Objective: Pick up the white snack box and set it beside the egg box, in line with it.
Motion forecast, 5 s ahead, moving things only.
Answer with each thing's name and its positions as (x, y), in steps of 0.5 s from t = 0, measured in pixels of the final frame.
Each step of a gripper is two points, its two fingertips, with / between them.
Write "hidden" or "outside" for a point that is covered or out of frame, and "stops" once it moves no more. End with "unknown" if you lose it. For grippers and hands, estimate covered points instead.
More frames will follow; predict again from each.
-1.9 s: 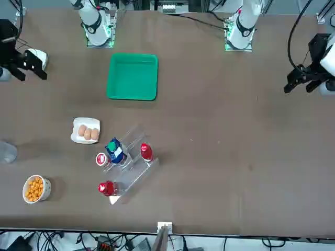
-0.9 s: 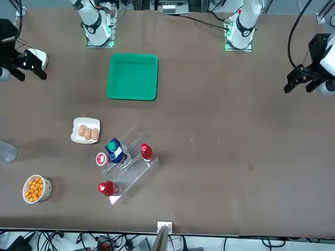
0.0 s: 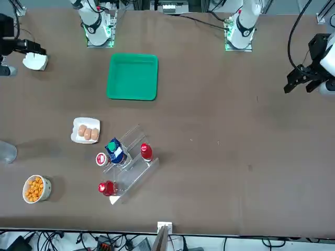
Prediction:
white snack box: (36, 60) (36, 60) (36, 60) (36, 60) (36, 60) (36, 60) (36, 60) (35, 59) (21, 56) (19, 73) (38, 103)
left gripper: (46, 53)/(37, 53) (42, 61)/(38, 63) (42, 60)/(39, 62) (46, 64)/(43, 66) (49, 66)/(46, 67) (49, 65)/(46, 67) (48, 64)/(46, 66) (47, 63)/(44, 65) (30, 57)/(28, 59) (30, 73)/(28, 76) (52, 104)/(49, 107)

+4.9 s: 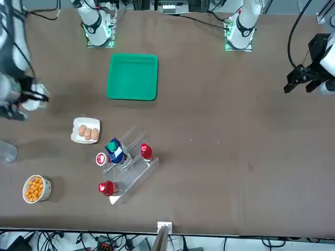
white snack box: (35, 97) (48, 121) (51, 126) (54, 129) stops
left gripper: (49, 98)/(46, 101) (60, 122)/(58, 125) (64, 127)/(61, 131) (68, 131)/(65, 134) (71, 130)/(68, 133) (71, 130)/(68, 133) (72, 130)/(68, 133) (72, 129)/(69, 133) (72, 129)/(69, 133) (60, 122)/(57, 125) (45, 108)/(42, 111)

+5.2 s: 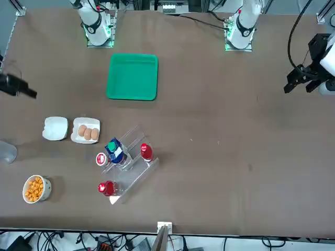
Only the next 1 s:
left gripper: (37, 94)/(35, 98) (47, 79)/(25, 81) (50, 79)/(29, 81)

